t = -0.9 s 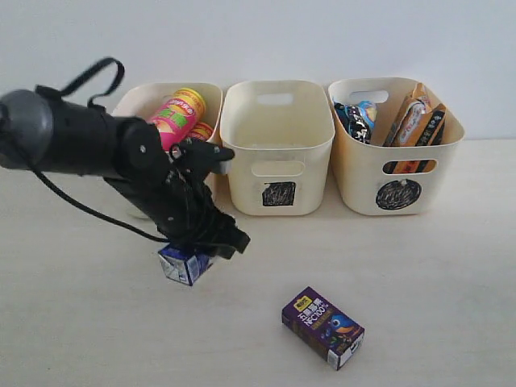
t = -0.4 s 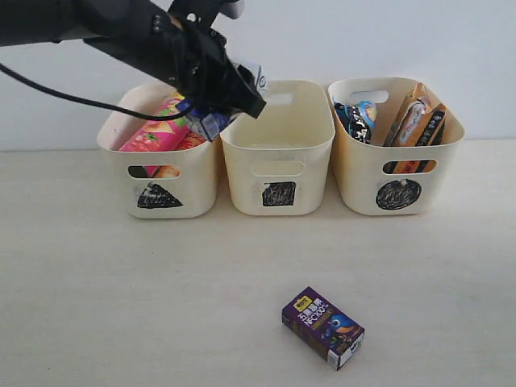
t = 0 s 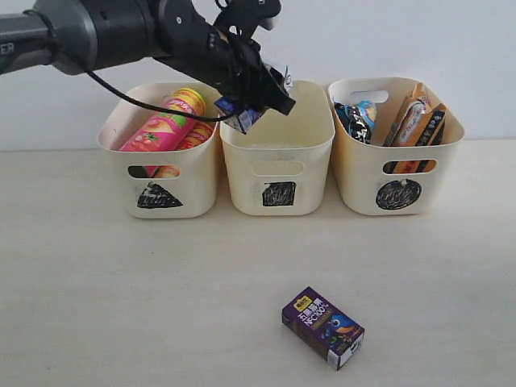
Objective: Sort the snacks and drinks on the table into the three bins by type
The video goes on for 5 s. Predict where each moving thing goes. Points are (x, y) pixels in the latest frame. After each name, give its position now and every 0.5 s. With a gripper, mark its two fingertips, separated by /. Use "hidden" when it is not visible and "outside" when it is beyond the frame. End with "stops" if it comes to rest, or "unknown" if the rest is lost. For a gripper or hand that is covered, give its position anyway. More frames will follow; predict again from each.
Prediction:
blue and white drink carton: (253, 98) (263, 106) (261, 159) (266, 174) hidden hidden hidden hidden hidden (266, 174) (267, 174)
purple juice carton: (322, 327) (322, 327) (322, 327) (322, 327) (322, 327) (322, 327) (319, 314) (316, 301) (314, 252) (316, 89) (302, 142)
robot's left gripper: (261, 85)/(286, 101) (269, 94)/(293, 109) (268, 94)/(296, 112) (264, 106)/(266, 108) (279, 179)/(280, 181) (313, 248)/(279, 293) (334, 291)/(301, 338) (341, 311)/(310, 361) (317, 244)/(316, 277) (298, 76)/(320, 97) (280, 83)/(317, 113)

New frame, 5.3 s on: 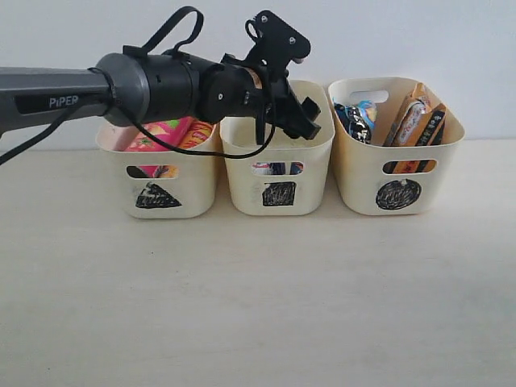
robot's left gripper: (280, 86)/(317, 116) (276, 111)/(278, 113) (185, 131)/(188, 133) (125, 189)/(128, 191) (119, 209)/(122, 211) (75, 166)/(79, 168) outside outside outside outside outside

